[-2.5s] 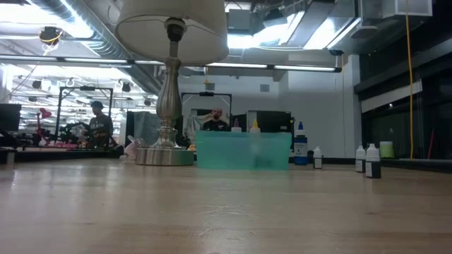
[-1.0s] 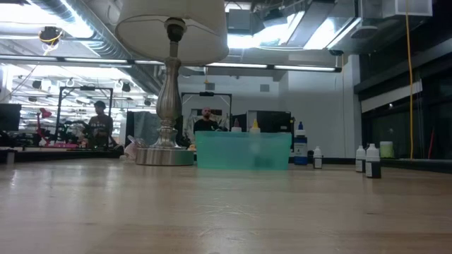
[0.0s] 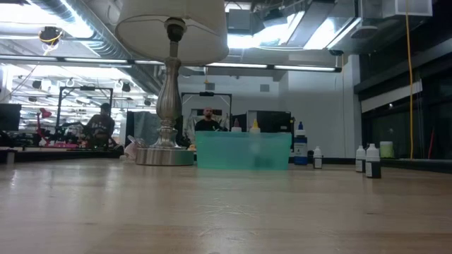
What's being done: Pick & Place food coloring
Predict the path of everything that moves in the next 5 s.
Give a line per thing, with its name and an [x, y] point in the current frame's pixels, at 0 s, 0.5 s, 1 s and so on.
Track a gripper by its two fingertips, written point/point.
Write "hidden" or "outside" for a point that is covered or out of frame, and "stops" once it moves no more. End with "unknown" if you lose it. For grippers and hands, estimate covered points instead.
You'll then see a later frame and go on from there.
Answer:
robot's left gripper: outside outside outside outside outside outside outside outside [291, 24]/[298, 17] outside outside

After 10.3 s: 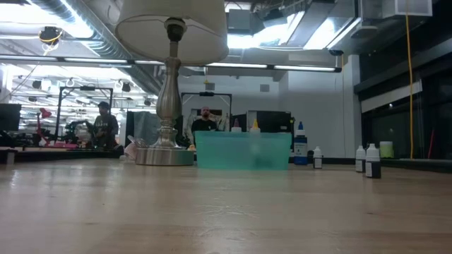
pink-label food coloring bottle: hidden hidden [278, 90] [280, 109] [283, 140] [287, 171] stops
robot's left gripper: outside outside outside [292, 128]/[305, 126] [298, 154]/[314, 155] [294, 132]/[326, 127] outside outside outside outside outside
robot's right gripper: outside outside outside outside outside outside outside outside [255, 67]/[242, 86] [399, 62]/[340, 78] [403, 55]/[365, 79]

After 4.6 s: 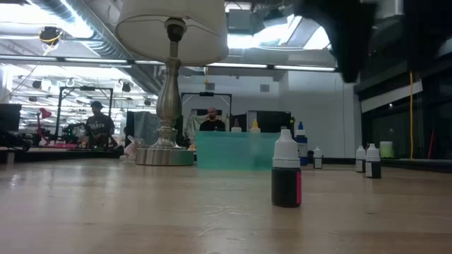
pink-label food coloring bottle: [287, 171] [287, 171] [287, 171] [287, 171] [287, 171] [288, 170] [294, 166] [300, 162] [290, 137] [276, 107] [267, 101]
robot's right gripper: [416, 74]/[355, 83] [375, 42]/[344, 73] [347, 34]/[318, 75] [337, 30]/[302, 75] [348, 90]/[286, 113] [295, 144]/[260, 148] [298, 154]/[274, 157] [293, 153]/[286, 154] [271, 80]/[269, 83] [270, 81]/[270, 82] [264, 97]/[265, 98]

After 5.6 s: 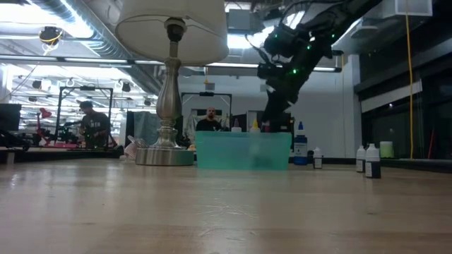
pink-label food coloring bottle: [266, 125] [267, 145] [268, 155] [270, 159] stops
robot's right gripper: [263, 121]/[264, 121] [261, 145]/[262, 145] [263, 152]/[263, 152] [259, 140]/[261, 141] [260, 98]/[262, 103] [275, 60]/[274, 80] [298, 32]/[285, 65] outside/[297, 50] outside/[294, 44] outside/[300, 41] outside/[299, 41]

